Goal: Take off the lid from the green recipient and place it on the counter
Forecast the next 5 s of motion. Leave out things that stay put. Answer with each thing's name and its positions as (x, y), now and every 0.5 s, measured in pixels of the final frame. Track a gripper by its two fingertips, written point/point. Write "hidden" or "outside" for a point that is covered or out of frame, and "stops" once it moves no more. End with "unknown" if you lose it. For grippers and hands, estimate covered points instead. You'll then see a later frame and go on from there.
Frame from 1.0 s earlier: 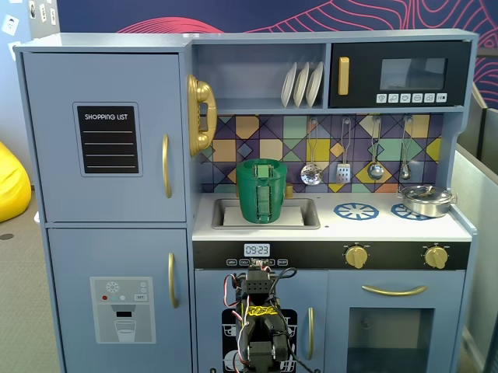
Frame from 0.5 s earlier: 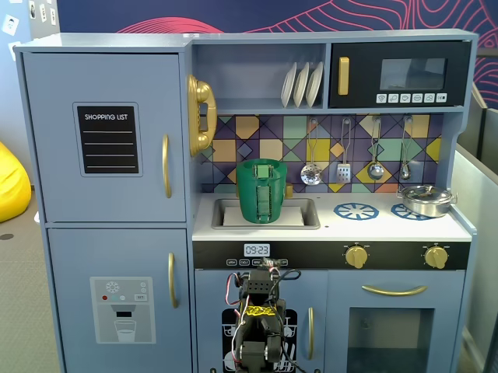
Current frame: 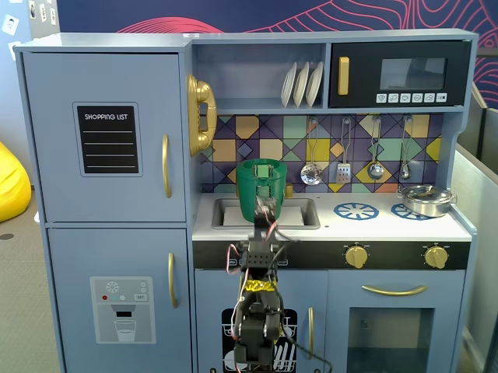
green round lid: (261, 169) (261, 169) (261, 169) (261, 169) (261, 169) (260, 166) (255, 159) (299, 147) (345, 175) (354, 206) (356, 217)
black robot gripper: (261, 225)/(268, 225) (256, 192)/(273, 192) (254, 177)/(274, 177) (257, 171)/(275, 171) (257, 169)/(273, 169) (255, 166)/(268, 166) (251, 159)/(264, 159) (290, 150)/(303, 152) (329, 178)/(343, 180) (339, 206)/(352, 209) (341, 216)/(355, 218)

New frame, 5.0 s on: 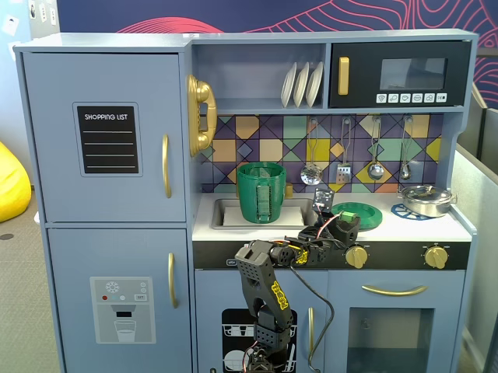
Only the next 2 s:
black robot gripper: (341, 216)/(355, 218) (339, 213)/(358, 217) (297, 205)/(307, 208) (282, 241)/(290, 243) (267, 276)/(273, 277)

